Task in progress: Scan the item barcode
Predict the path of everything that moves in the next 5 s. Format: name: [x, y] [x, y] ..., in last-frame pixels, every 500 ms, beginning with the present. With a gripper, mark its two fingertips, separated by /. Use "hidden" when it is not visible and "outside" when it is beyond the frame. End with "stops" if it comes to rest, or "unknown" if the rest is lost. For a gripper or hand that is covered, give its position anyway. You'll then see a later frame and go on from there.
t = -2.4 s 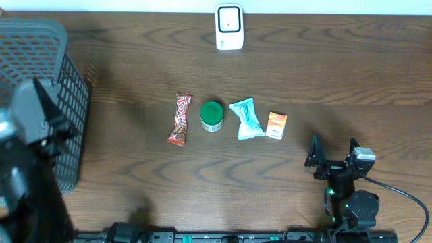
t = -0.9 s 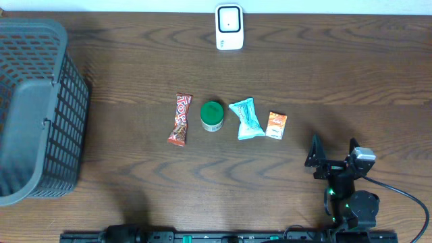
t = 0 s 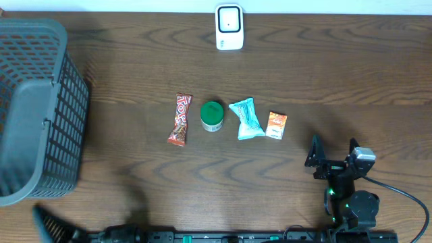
robot's left gripper: outside/[37, 199] [41, 153]/[86, 136] [79, 146]/[112, 131] [101, 145]/[136, 139] [104, 151]/[138, 145] stops
robot's right gripper: [316, 135]/[350, 138] [316, 135]/[350, 138] [316, 135]/[350, 138] [316, 135]/[350, 138] [316, 135]/[350, 138] [316, 135]/[350, 138] [317, 135]/[351, 138] [295, 146]/[323, 144] [285, 130]/[310, 135] [276, 126]/[276, 126] [276, 126]/[276, 126]

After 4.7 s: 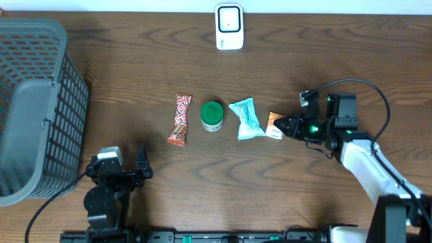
small orange packet: [276, 126] [276, 126] [276, 126] [276, 126] [275, 126] [276, 126] [277, 125] [278, 124] [280, 121] [284, 118] [284, 119]
robot's right gripper: [274, 122]/[274, 122] [276, 129]/[276, 129] [277, 129]/[277, 129] [272, 122]/[272, 122] [267, 128]/[267, 128] [276, 147]/[276, 147] [276, 135]/[276, 135] [264, 138]/[264, 138] [285, 128]/[285, 128] [275, 117]/[307, 122] [264, 108]/[296, 108]

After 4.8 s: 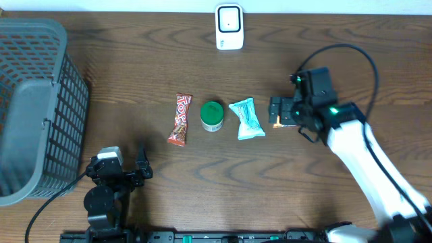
small orange packet: [284, 119] [284, 119] [285, 119] [286, 119] [287, 119] [285, 125] [277, 131] [266, 134] [257, 136] hidden [230, 9]
robot's right gripper: [269, 108]/[302, 109] [266, 107]/[297, 108] [271, 117]/[301, 118] [270, 117]/[298, 117] [278, 118]/[292, 118] [281, 118]/[291, 119] [263, 136]/[275, 138] [253, 147]/[266, 148] [243, 127]/[253, 126] [230, 35]/[239, 33] outside

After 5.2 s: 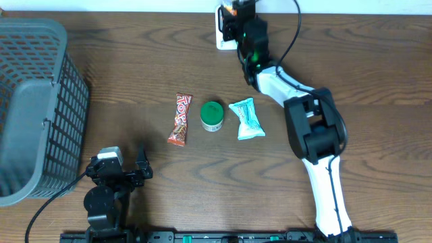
small orange packet: [230, 9] [229, 16] [228, 18] hidden [424, 104] [430, 141] [431, 153] hidden [431, 153] stops
robot's right gripper: [223, 8]/[235, 6] [222, 6]/[234, 4] [233, 15]/[242, 13] [352, 54]/[366, 55] outside outside outside [295, 49]/[325, 57] [253, 116]/[287, 105] [246, 136]/[275, 120] [236, 139]/[261, 121]

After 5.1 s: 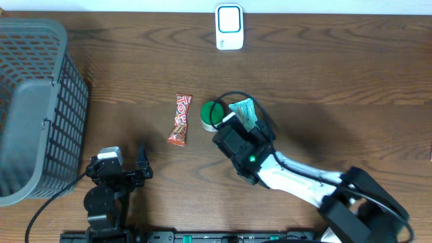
light teal pouch: [248, 119] [247, 118] [249, 125] [250, 131] [243, 139] [236, 140] [235, 139] [237, 101] [240, 36] [233, 10] [224, 8]
white jar with green lid: [212, 116] [212, 116] [204, 113] [196, 109] [192, 108] stops
robot's right gripper: [238, 142]/[261, 124] [244, 128]/[258, 118] [266, 133]/[266, 133] [257, 135]/[257, 135] [244, 144]/[244, 144] [239, 143]/[239, 143] [238, 142]/[238, 142] [238, 119]/[238, 119] [243, 41]/[243, 41] [236, 23]/[236, 23] [229, 13]/[229, 13]

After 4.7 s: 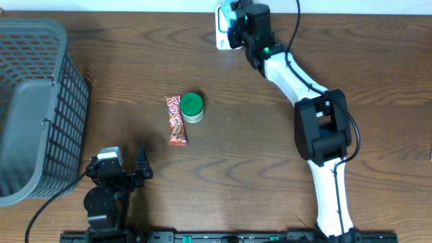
light teal pouch: [229, 9] [222, 7] [218, 18] hidden hidden [414, 136] stops
robot's right gripper: [233, 19]/[233, 19] [227, 14]/[227, 14] [232, 28]/[232, 28] [269, 55]/[269, 55] [372, 86]/[372, 86] [410, 130]/[423, 136] [352, 65]/[382, 81] [230, 70]/[254, 89] [167, 86]/[199, 89] [182, 119]/[196, 87] [187, 125]/[194, 95]

